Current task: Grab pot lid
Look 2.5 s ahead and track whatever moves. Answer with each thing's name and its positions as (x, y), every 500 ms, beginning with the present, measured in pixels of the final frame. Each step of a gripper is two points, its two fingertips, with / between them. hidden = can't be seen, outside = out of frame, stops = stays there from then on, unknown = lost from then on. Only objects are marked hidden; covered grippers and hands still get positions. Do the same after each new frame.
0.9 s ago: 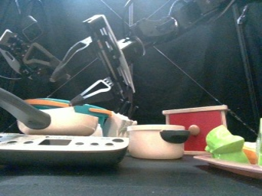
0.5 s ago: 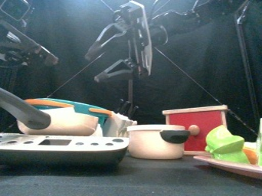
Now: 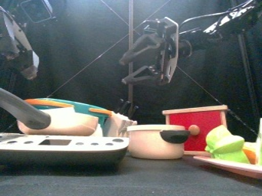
right gripper: (121, 62)/(123, 81) (134, 63)/(135, 80) (135, 65)/(136, 82) (136, 67)/(136, 83) (135, 69)/(136, 86) (135, 71)/(136, 87)

